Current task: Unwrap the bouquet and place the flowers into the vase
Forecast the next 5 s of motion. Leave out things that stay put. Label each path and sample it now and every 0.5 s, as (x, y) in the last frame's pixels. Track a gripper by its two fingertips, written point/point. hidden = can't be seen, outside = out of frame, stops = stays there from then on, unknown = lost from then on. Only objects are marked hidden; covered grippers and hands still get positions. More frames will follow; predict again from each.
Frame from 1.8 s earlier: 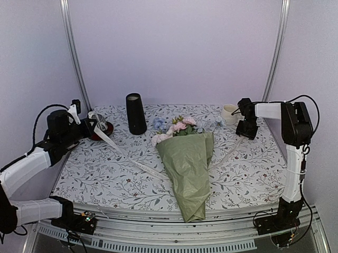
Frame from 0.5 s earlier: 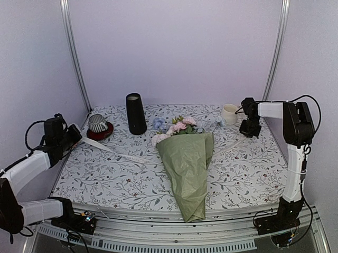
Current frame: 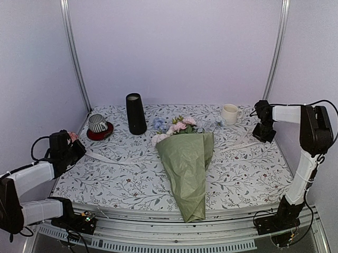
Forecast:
green and peach wrapping paper: (187, 170) (186, 170) (186, 169) (186, 169) (186, 169) (183, 168) (179, 174) (174, 175) (171, 177) stops
robot's left gripper: (83, 147)/(83, 147) (65, 153)/(76, 139) (49, 157)/(57, 138) (77, 135)/(89, 126) (102, 137)/(112, 134) (107, 136)/(119, 136) (103, 135)/(115, 135) (102, 131)/(115, 129) (126, 138)/(137, 137) (133, 142)/(142, 143) (148, 155)/(156, 156)
robot's right gripper: (262, 140)/(263, 141) (265, 138)/(272, 143) (260, 128)/(270, 134) (239, 126)/(247, 130) (216, 137)/(216, 137) (188, 154)/(188, 154) (138, 175)/(138, 175) (152, 171)/(153, 171) (143, 197)/(143, 197) (151, 186)/(151, 186) (177, 163)/(177, 163)

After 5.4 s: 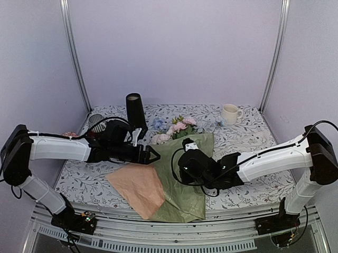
robot's left gripper: (149, 157)/(160, 157) (159, 165)/(163, 164) (171, 154)/(171, 154) (209, 152)/(209, 152) (184, 149)/(193, 151) (151, 164)/(164, 163) (165, 168)/(165, 168) (200, 158)/(200, 158) (227, 170)/(228, 171) (214, 157)/(221, 167) (185, 161)/(185, 161)
robot's right gripper: (184, 166)/(185, 166) (191, 165)/(192, 165) (204, 158)/(208, 157) (235, 136)/(251, 141) (222, 143)/(241, 145) (217, 144)/(235, 144) (218, 143)/(236, 144) (224, 142)/(242, 143) (242, 136)/(262, 139) (250, 125)/(270, 129) (243, 109)/(262, 113)

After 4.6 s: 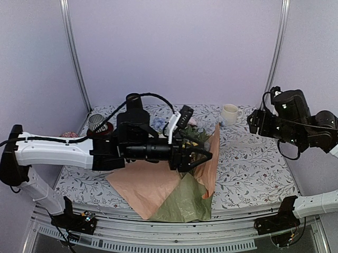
green and peach wrapping paper: (171, 179) (171, 179) (186, 178) (186, 178) (186, 178) (186, 178) (187, 178) (188, 179) (190, 180) stops
robot's left gripper: (203, 145)/(212, 156) (189, 170)/(189, 170) (223, 189)/(223, 189) (214, 174)/(216, 175) (165, 157)/(168, 158) (154, 168)/(155, 168) (154, 175)/(155, 175) (153, 177)/(154, 177) (149, 173)/(150, 173) (152, 167)/(152, 167) (159, 165)/(159, 165)
robot's right gripper: (247, 119)/(268, 123) (239, 112)/(259, 115) (243, 112)/(262, 116) (231, 127)/(251, 128) (209, 139)/(217, 138) (197, 160)/(197, 160) (204, 170)/(204, 170) (227, 174)/(227, 174) (235, 170)/(236, 170) (226, 163)/(226, 163) (220, 166)/(220, 166)

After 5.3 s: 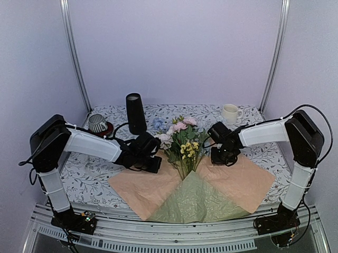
white ribbon: (173, 158) (173, 153) (173, 148) (173, 144) hidden hidden hidden hidden hidden hidden hidden
green and peach wrapping paper: (191, 180) (191, 171) (191, 163) (191, 159) (192, 163) (193, 168) (193, 172) (194, 175) stops
bunch of mixed flowers: (186, 147) (185, 140) (185, 135) (185, 132) stops
pale pink peony stem: (172, 155) (173, 147) (172, 141) (172, 138) stops
robot's left gripper: (157, 166)/(157, 166) (155, 156)/(155, 156) (155, 146)/(155, 146) (149, 146)/(151, 146) (158, 161)/(160, 162) (161, 174)/(164, 176) (163, 203)/(165, 205) (158, 190)/(161, 193) (148, 183)/(151, 185) (145, 185)/(148, 186) (149, 164)/(164, 165)
robot's right gripper: (218, 161)/(219, 161) (217, 150)/(217, 150) (215, 138)/(215, 138) (218, 142)/(218, 142) (208, 170)/(208, 170) (200, 182)/(200, 182) (209, 209)/(209, 209) (207, 196)/(207, 196) (219, 178)/(220, 178) (224, 182)/(224, 182) (215, 145)/(219, 144)

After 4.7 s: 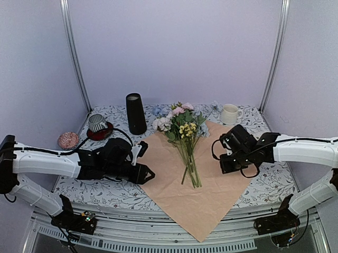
robot's left gripper: (147, 174)/(154, 176) (149, 161)/(164, 158) (150, 154)/(163, 151) (146, 151)/(159, 151) (137, 150)/(150, 148) (135, 151)/(149, 150) stops
robot's right gripper: (222, 167)/(222, 166) (204, 139)/(208, 138) (189, 137)/(192, 137) (189, 146)/(191, 146) (185, 151)/(187, 151) (186, 153)/(191, 152) (190, 153)/(195, 152) (188, 154)/(192, 153) (181, 157)/(185, 156) (179, 158)/(183, 157) (178, 159)/(182, 158)

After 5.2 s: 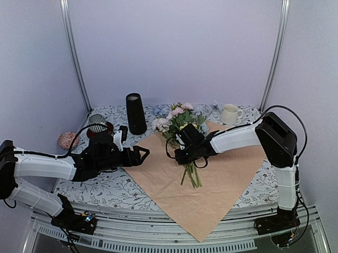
pale pink peony stem: (171, 138) (170, 130) (168, 122) (166, 114) (160, 108) (154, 104) (144, 105) (124, 97) (109, 72) (98, 40) (105, 50)
robot's left gripper: (135, 153)/(148, 151) (135, 153)/(148, 151) (135, 150)/(148, 149) (148, 148)/(157, 149) (163, 129)/(167, 132) (168, 129)/(170, 131) (166, 127)/(166, 128) (143, 122)/(144, 122) (111, 79)/(113, 79) (108, 57)/(110, 57) (118, 65)/(119, 65)
robot's right gripper: (177, 159)/(180, 158) (183, 160)/(184, 160) (185, 148)/(185, 147) (183, 145)/(183, 145) (174, 145)/(175, 144) (172, 147)/(172, 146) (169, 148)/(172, 145) (179, 143)/(184, 139) (195, 130)/(201, 126) (196, 145)/(203, 141) (196, 146)/(203, 142)

